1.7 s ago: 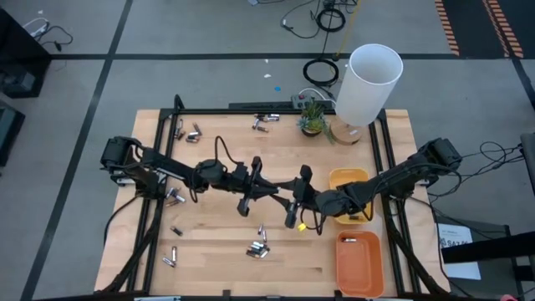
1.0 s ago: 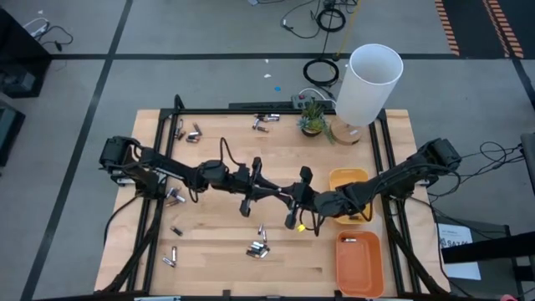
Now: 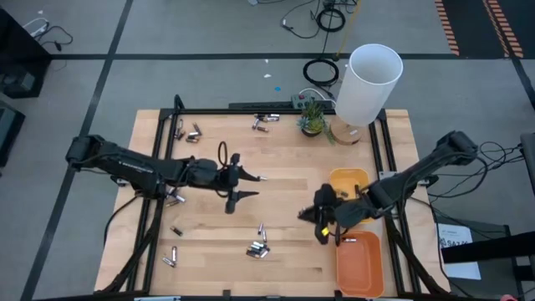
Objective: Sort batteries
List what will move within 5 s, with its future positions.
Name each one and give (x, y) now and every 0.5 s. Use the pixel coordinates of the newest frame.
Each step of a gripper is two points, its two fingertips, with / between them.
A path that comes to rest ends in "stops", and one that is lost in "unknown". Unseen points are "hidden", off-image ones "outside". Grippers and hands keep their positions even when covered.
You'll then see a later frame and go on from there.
silver battery: (301, 212) hidden hidden hidden hidden hidden hidden hidden hidden (343, 253) (343, 253)
silver battery: (262, 178) (262, 178) (262, 178) (262, 178) (262, 178) (262, 178) (262, 178) (264, 181) (265, 186) (271, 194) (274, 204)
robot's left gripper: (261, 180)/(260, 193) (260, 186)/(259, 199) (259, 189)/(257, 202) (258, 189)/(257, 202) (255, 189)/(254, 201) (260, 173)/(260, 184) (263, 170)/(263, 179) (262, 173)/(262, 180) (263, 183)/(263, 185) (271, 200)/(270, 202) (273, 204)/(272, 206)
robot's right gripper: (299, 218)/(299, 218) (319, 256)/(320, 256) (336, 262)/(336, 261) (356, 257)/(357, 255) (357, 253)/(362, 249) (328, 248)/(330, 242) (311, 225)/(312, 218) (311, 222)/(312, 216) (306, 211)/(308, 204) (293, 200)/(298, 191) (278, 210)/(285, 192)

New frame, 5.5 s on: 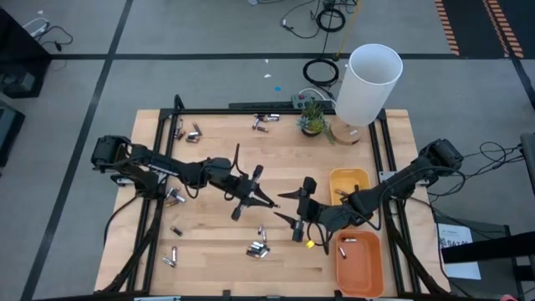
silver battery: (275, 206) (277, 203) (280, 199) (284, 196) (308, 213) hidden hidden hidden hidden hidden (344, 249)
robot's left gripper: (274, 205)/(273, 207) (275, 203)/(274, 205) (276, 201)/(275, 203) (273, 190)/(269, 200) (259, 180)/(258, 191) (260, 186)/(258, 197) (258, 193)/(256, 204) (252, 206)/(250, 216) (255, 219)/(253, 230) (254, 234)/(252, 245) (248, 251)/(243, 261)
robot's right gripper: (274, 211)/(278, 196) (274, 207)/(276, 199) (274, 201)/(274, 199) (280, 198)/(280, 197) (305, 211)/(305, 211) (351, 247)/(351, 246) (361, 246)/(364, 242) (343, 256)/(347, 247) (293, 235)/(297, 224) (270, 233)/(273, 224) (260, 244)/(259, 236)

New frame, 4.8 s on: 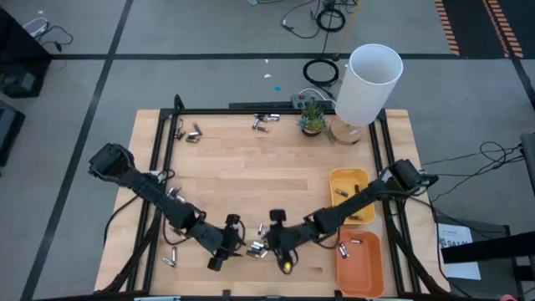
black and copper battery: (252, 254) (252, 254) (252, 253) (253, 252) (251, 244) (245, 232) (247, 227) (255, 223) (261, 219) (265, 212) hidden
robot's left gripper: (246, 246)/(242, 256) (250, 256)/(245, 265) (253, 251)/(249, 261) (251, 249)/(250, 253) (249, 245)/(249, 248) (239, 228)/(238, 232) (247, 229)/(246, 232) (258, 225)/(257, 229) (261, 219)/(260, 223) (262, 208)/(261, 223) (247, 190)/(249, 204)
robot's right gripper: (262, 247)/(261, 239) (258, 238)/(258, 231) (257, 235)/(257, 227) (259, 234)/(258, 227) (272, 227)/(271, 219) (267, 234)/(266, 225) (260, 234)/(259, 218) (259, 233)/(257, 209) (258, 224)/(257, 214) (259, 218)/(259, 216) (310, 188)/(311, 187)

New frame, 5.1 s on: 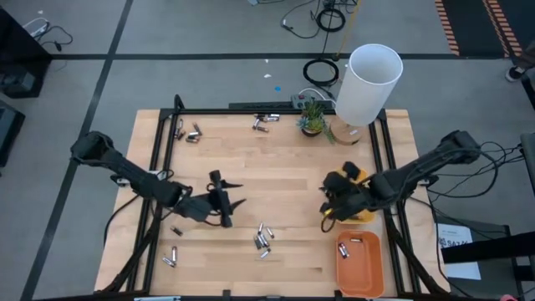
robot's left gripper: (244, 185)/(247, 199) (243, 168)/(246, 180) (246, 171)/(248, 184) (249, 180)/(250, 193) (257, 204)/(253, 217) (256, 226)/(249, 238) (253, 233)/(247, 246) (257, 239)/(249, 250) (256, 238)/(249, 248) (253, 241)/(250, 246) (253, 242)/(251, 245)
robot's right gripper: (322, 187)/(323, 186) (341, 199)/(342, 198) (343, 197)/(346, 193) (341, 198)/(348, 190) (278, 209)/(282, 200) (266, 228)/(268, 218) (270, 230)/(272, 220) (273, 228)/(276, 218) (274, 227)/(276, 218) (277, 225)/(279, 215) (285, 206)/(290, 197)

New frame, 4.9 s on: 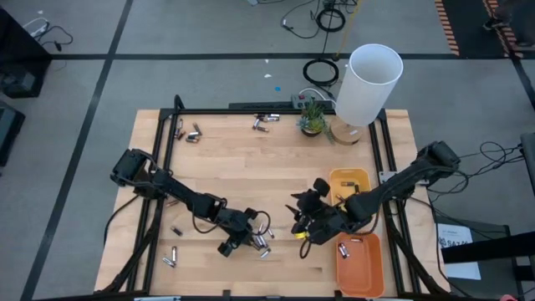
black and copper battery: (255, 244) (255, 234) (256, 226) (255, 222) (254, 217) (272, 202) hidden hidden hidden hidden hidden
robot's left gripper: (253, 242)/(251, 245) (252, 235)/(250, 238) (254, 224)/(252, 227) (253, 221)/(252, 225) (255, 216)/(253, 220) (259, 196)/(256, 207) (247, 179)/(247, 191) (247, 179)/(247, 191) (247, 179)/(247, 191) (247, 180)/(247, 191) (247, 194)/(244, 205)
robot's right gripper: (286, 205)/(291, 196) (278, 228)/(281, 218) (264, 235)/(266, 224) (252, 230)/(253, 218) (249, 218)/(249, 214) (264, 200)/(265, 198) (327, 188)/(329, 187) (347, 195)/(348, 194) (351, 197)/(356, 192) (347, 195)/(353, 188) (281, 210)/(285, 202)

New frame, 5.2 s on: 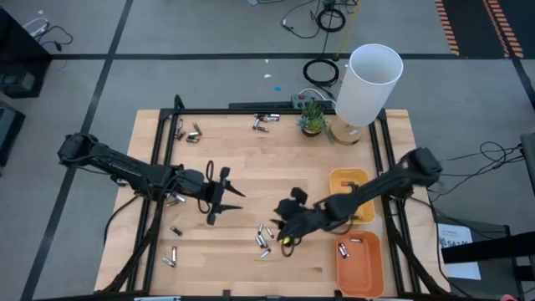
black and copper battery: (262, 129) (262, 129) (262, 129) (262, 129) (262, 129) (262, 129) (262, 129) hidden hidden (253, 126) (256, 140)
robot's left gripper: (246, 197)/(243, 208) (244, 182)/(244, 193) (248, 184)/(248, 194) (250, 186)/(249, 196) (253, 156)/(254, 166) (263, 133)/(262, 141) (266, 128)/(264, 135) (260, 128)/(259, 134) (257, 116)/(258, 121) (243, 122)/(246, 126) (246, 124)/(247, 128)
robot's right gripper: (270, 219)/(273, 211) (266, 208)/(270, 200) (266, 197)/(270, 190) (259, 191)/(262, 183) (267, 194)/(270, 186) (276, 187)/(279, 180) (280, 192)/(283, 184) (280, 192)/(283, 184) (280, 196)/(283, 188) stops

